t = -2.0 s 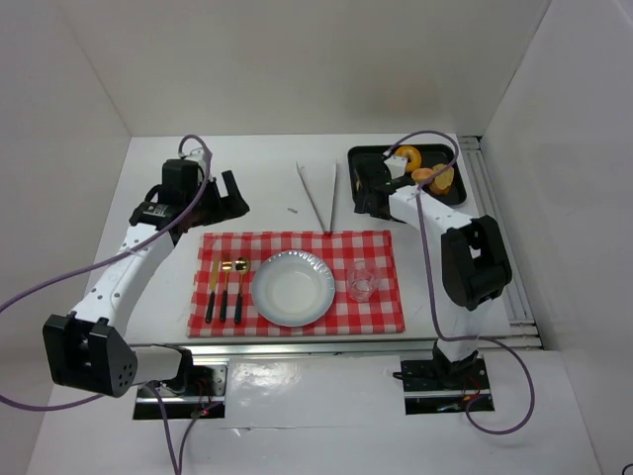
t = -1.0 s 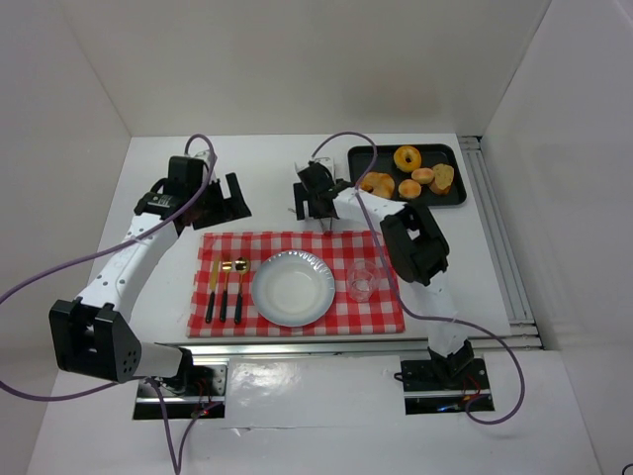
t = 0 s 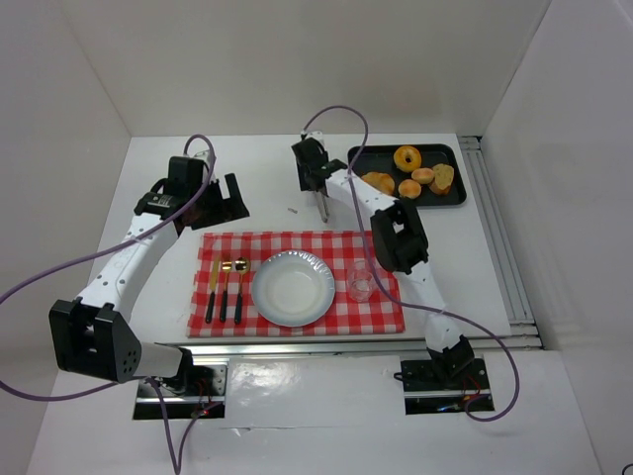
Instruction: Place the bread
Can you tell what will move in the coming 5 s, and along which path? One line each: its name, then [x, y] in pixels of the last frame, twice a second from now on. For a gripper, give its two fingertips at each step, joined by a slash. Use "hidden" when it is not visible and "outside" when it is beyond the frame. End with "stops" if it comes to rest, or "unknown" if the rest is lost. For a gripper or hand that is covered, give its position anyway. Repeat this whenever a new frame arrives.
metal tongs: [318, 185] [347, 160] [381, 180] [401, 195] [397, 199] [342, 196] [323, 199] [319, 198] [347, 178] [392, 158] [396, 192]
robot's right gripper: [308, 184]/[320, 182] [334, 155]/[350, 156] [388, 189]/[405, 193] [389, 192]/[410, 198] [387, 202]/[408, 208] [318, 199]/[338, 195] [308, 202]/[333, 197] [311, 205]/[329, 203] [319, 179]/[330, 179] [388, 173]/[402, 177] [391, 203]/[408, 208]

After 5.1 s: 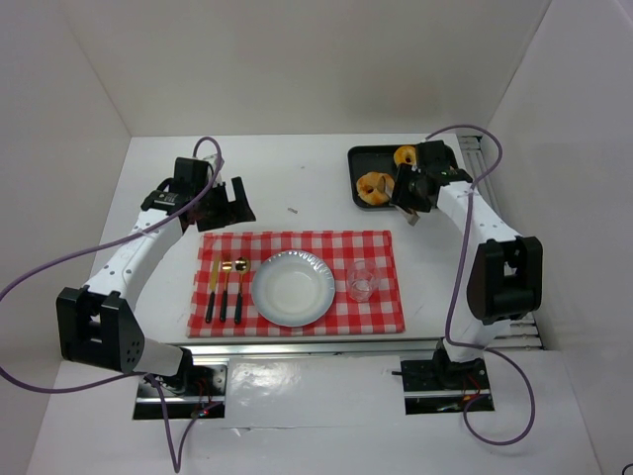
metal tongs: [397, 201] [394, 203] [392, 198] [372, 218] [332, 281] [340, 267] [371, 214] [417, 175] [420, 165] stops
large twisted bread roll: [375, 188] [375, 188] [372, 178] [341, 193] [286, 267] [283, 284] stops
robot's left gripper: [225, 224]/[254, 217] [225, 224]/[254, 217] [225, 224]/[254, 217] [221, 223]/[251, 215] [206, 214]/[236, 202] [208, 215]/[238, 203] [209, 215]/[239, 203] [213, 217]/[242, 206] stops
robot's right gripper: [392, 203]/[409, 208] [387, 207]/[405, 211] [389, 203]/[400, 206] [358, 208]/[369, 208] [323, 293]/[333, 288] [319, 292]/[340, 280] [364, 217]/[387, 216] [411, 182]/[430, 188] [418, 161]/[434, 167] [418, 170]/[431, 175] [416, 171]/[428, 175]

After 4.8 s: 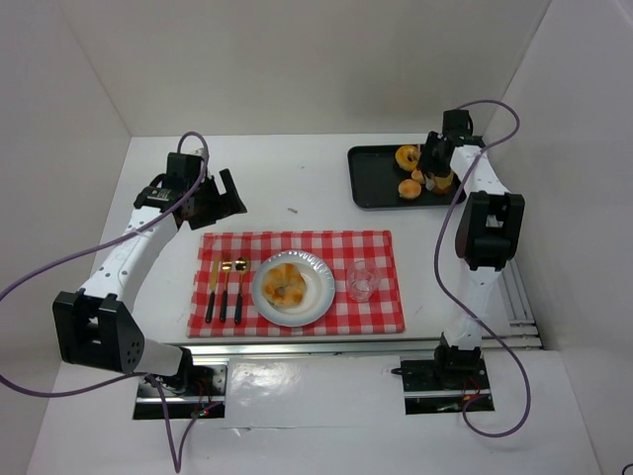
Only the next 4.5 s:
metal tongs: [422, 169] [421, 171] [415, 172] [410, 163] [354, 246] [342, 280] [346, 279] [345, 246] [332, 197] [318, 194]
orange bagel: [408, 157] [404, 157] [396, 159] [388, 141] [315, 231] [302, 269] [309, 277] stops
robot's right gripper: [418, 169]/[430, 173] [415, 171]/[426, 175] [409, 175]/[417, 177] [409, 152]/[417, 154] [337, 260]/[345, 257] [340, 286]/[351, 282] [338, 285]/[356, 277] [340, 249]/[362, 242] [326, 203]/[345, 199] [307, 186]/[335, 180]

